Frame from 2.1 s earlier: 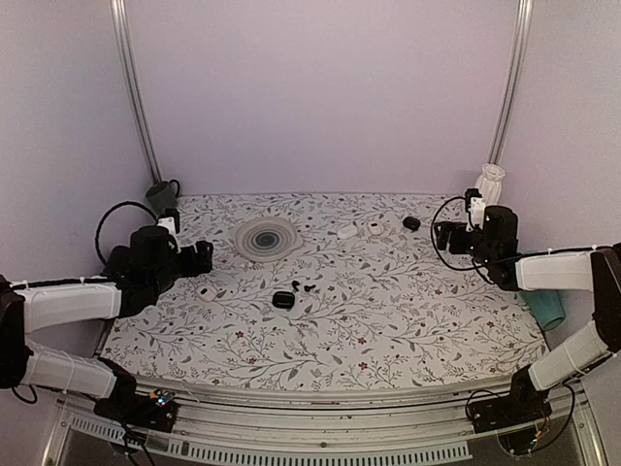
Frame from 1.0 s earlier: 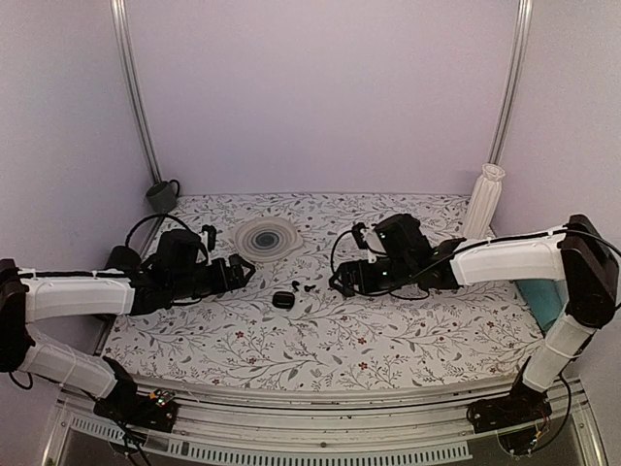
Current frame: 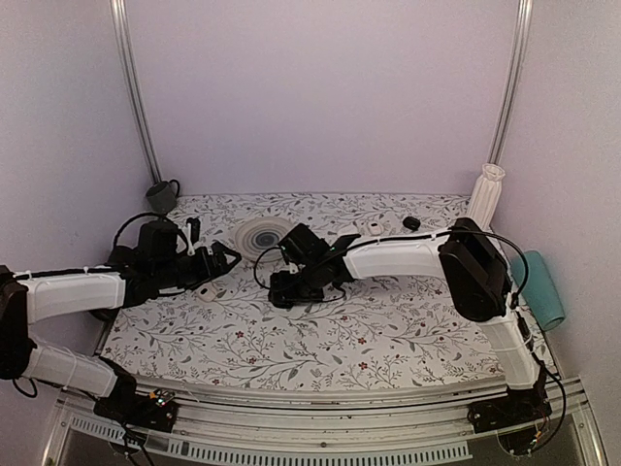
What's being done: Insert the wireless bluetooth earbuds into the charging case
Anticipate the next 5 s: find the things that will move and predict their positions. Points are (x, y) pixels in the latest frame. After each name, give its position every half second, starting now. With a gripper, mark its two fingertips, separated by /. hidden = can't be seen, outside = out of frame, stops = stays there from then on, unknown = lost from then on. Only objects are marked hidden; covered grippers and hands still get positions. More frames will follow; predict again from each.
black charging case: (283, 300) (287, 306) (291, 311) (299, 318) (298, 321) (297, 320) (297, 320) (297, 314) (305, 282) (310, 263) (317, 262)
robot's left gripper: (216, 270)/(240, 257) (216, 270)/(238, 257) (219, 270)/(240, 258) (235, 298)/(248, 281) (276, 310)/(286, 298) (289, 315)/(297, 306) (293, 316)/(299, 310) (295, 312)/(299, 309) (300, 273)/(302, 273) (308, 258)/(309, 259) (316, 255)/(317, 257)
robot's right gripper: (270, 299)/(296, 299) (265, 302)/(290, 298) (273, 304)/(293, 298) (295, 317)/(314, 311) (291, 319)/(308, 313) (288, 317)/(305, 310) (288, 319)/(305, 311) (290, 315)/(316, 302) (310, 290)/(321, 285) (318, 274)/(322, 272) (322, 273)/(323, 271)

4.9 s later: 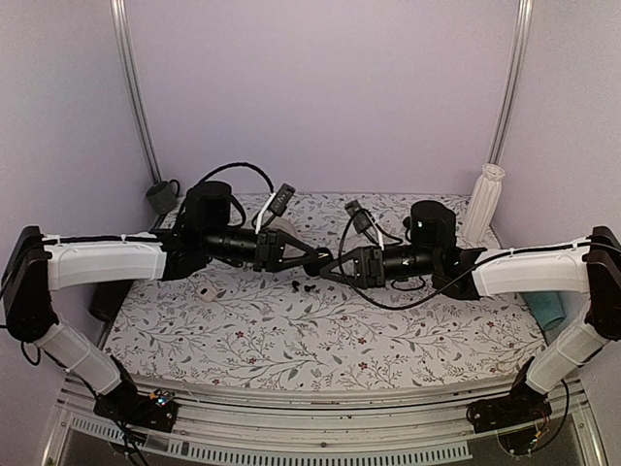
black charging case: (317, 261) (318, 266) (317, 256) (319, 224) (318, 205) (318, 195) (314, 199) (312, 204) (312, 226) (313, 238) (312, 236)
robot's left gripper: (316, 255)/(317, 257) (318, 261)/(318, 263) (313, 259)/(316, 266) (284, 228)/(291, 238) (286, 210)/(292, 216) (301, 202)/(303, 206) (307, 207)/(308, 210) (308, 208)/(308, 210) (306, 228)/(307, 232) (307, 241)/(307, 245) (305, 244)/(304, 248)
robot's right gripper: (322, 273)/(323, 271) (323, 275)/(324, 274) (323, 267)/(324, 266) (323, 230)/(324, 230) (320, 214)/(320, 213) (320, 204)/(320, 204) (314, 210)/(315, 210) (313, 212)/(313, 212) (327, 220)/(334, 214) (321, 234)/(334, 220) (325, 225)/(340, 214)

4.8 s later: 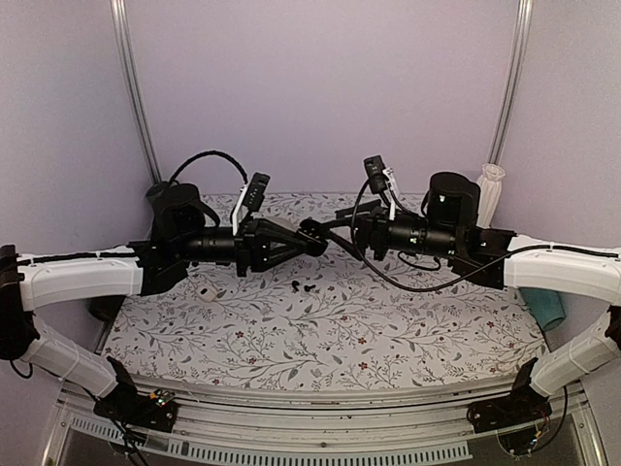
black charging case: (312, 237) (311, 235) (289, 226) (262, 220) (244, 216) (242, 216) (242, 216) (242, 216) (245, 218) stops
robot's left gripper: (305, 243)/(305, 247) (302, 239)/(302, 244) (281, 232)/(283, 236) (243, 221)/(246, 223) (238, 222)/(241, 225) (237, 221)/(239, 224) (236, 222)/(239, 224) (237, 222)/(240, 225) (239, 223)/(241, 226) stops
robot's right gripper: (323, 227)/(338, 215) (324, 223)/(340, 213) (328, 217)/(345, 212) (312, 255)/(328, 255) (302, 293)/(317, 294) (299, 291)/(314, 292) (299, 289)/(313, 290) (296, 288)/(311, 289) (299, 281)/(312, 282) (302, 280)/(314, 279) (304, 281)/(315, 279)

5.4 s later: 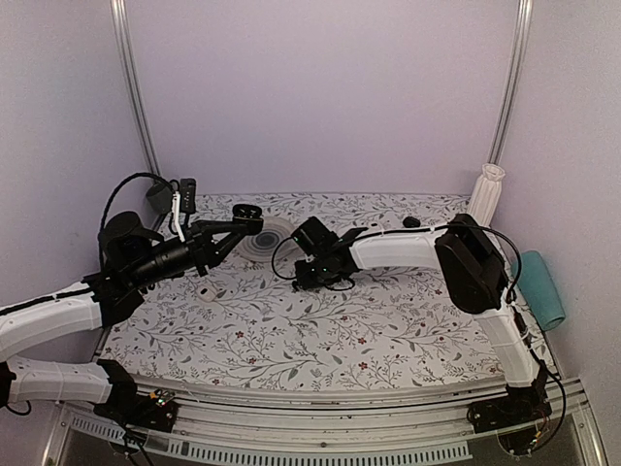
robot's right gripper: (304, 280)/(314, 278) (318, 288)/(323, 286) (340, 310)/(345, 307) (338, 310)/(343, 307) (335, 308)/(340, 304) (335, 307)/(342, 303) (332, 308)/(347, 299) (328, 308)/(353, 295) (333, 287)/(362, 280) (334, 273)/(365, 271) (334, 263)/(366, 264)

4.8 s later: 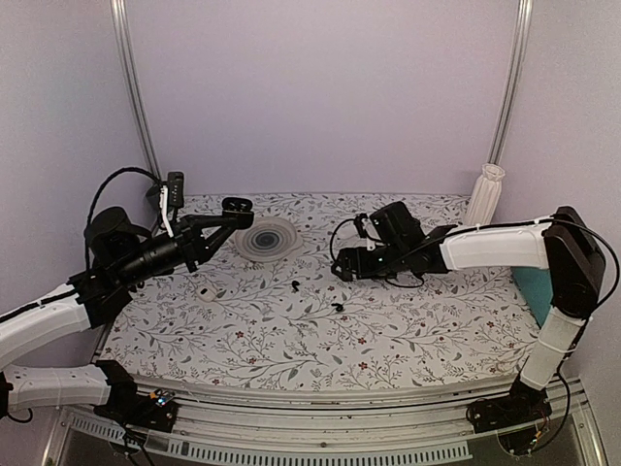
black charging case: (238, 213) (240, 214) (235, 211) (231, 212) (236, 218) (242, 222) (244, 223) (244, 224) (246, 223) stops
robot's left gripper: (232, 219)/(235, 222) (234, 221)/(237, 223) (232, 219)/(234, 221) (223, 219)/(226, 221) (233, 227)/(236, 230) (236, 228)/(238, 230) (238, 230)/(240, 232) (240, 231)/(242, 233) (243, 234)/(245, 236) (243, 226)/(245, 228) (245, 227)/(248, 229)
robot's right gripper: (334, 268)/(365, 268) (338, 274)/(370, 276) (334, 279)/(366, 282) (340, 295)/(361, 300) (340, 312)/(357, 315) (341, 304)/(355, 305) (336, 305)/(350, 306) (337, 306)/(349, 306) (337, 308)/(349, 306) (339, 308)/(351, 306) (338, 291)/(351, 291)

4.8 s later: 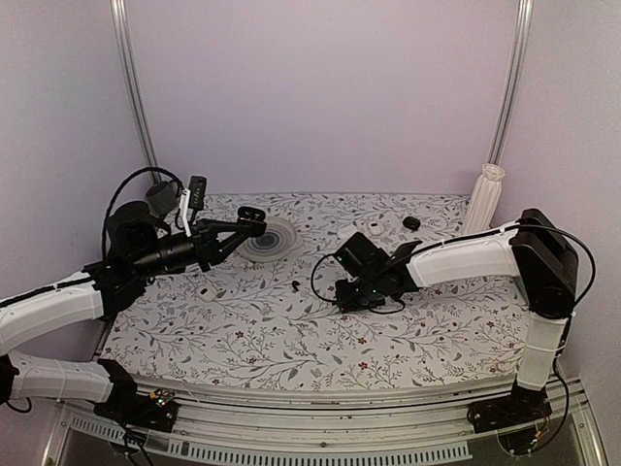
black charging case: (251, 221) (247, 219) (247, 219) (246, 219) (245, 218) (248, 221) (251, 225) (251, 234) stops
robot's left gripper: (246, 228)/(249, 230) (242, 226)/(245, 228) (242, 226)/(245, 228) (241, 225)/(243, 228) (240, 225)/(243, 228) (243, 228)/(246, 230) (246, 231)/(249, 233) (247, 244)/(250, 246) stops

